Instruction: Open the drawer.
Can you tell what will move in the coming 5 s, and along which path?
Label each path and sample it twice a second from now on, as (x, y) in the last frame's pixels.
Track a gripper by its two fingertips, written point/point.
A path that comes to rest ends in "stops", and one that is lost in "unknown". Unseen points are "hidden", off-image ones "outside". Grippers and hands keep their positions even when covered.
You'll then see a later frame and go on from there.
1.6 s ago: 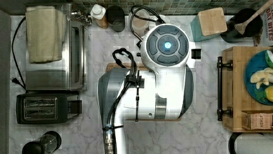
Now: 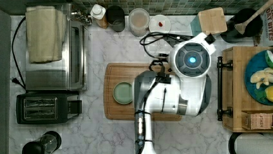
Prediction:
wooden drawer with black handle: (247, 88) (247, 88) (247, 88) (247, 88) (247, 88) (247, 88) (247, 88) (247, 88) (247, 88) (247, 88) (242, 88)
gripper: (191, 61)/(169, 58) (222, 70)/(200, 65) (231, 76)/(210, 71) (229, 77)/(208, 75) (224, 79)/(205, 79) (231, 81)/(211, 79) (229, 81)/(210, 77) (224, 85)/(206, 81) (223, 86)/(205, 84) (223, 86)/(205, 82) (222, 85)/(205, 80)

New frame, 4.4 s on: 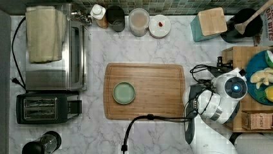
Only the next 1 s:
wooden drawer with black handle: (247, 88) (245, 88) (231, 88)
gripper: (223, 86)/(205, 82) (223, 85)/(205, 81) (209, 81)/(194, 73)

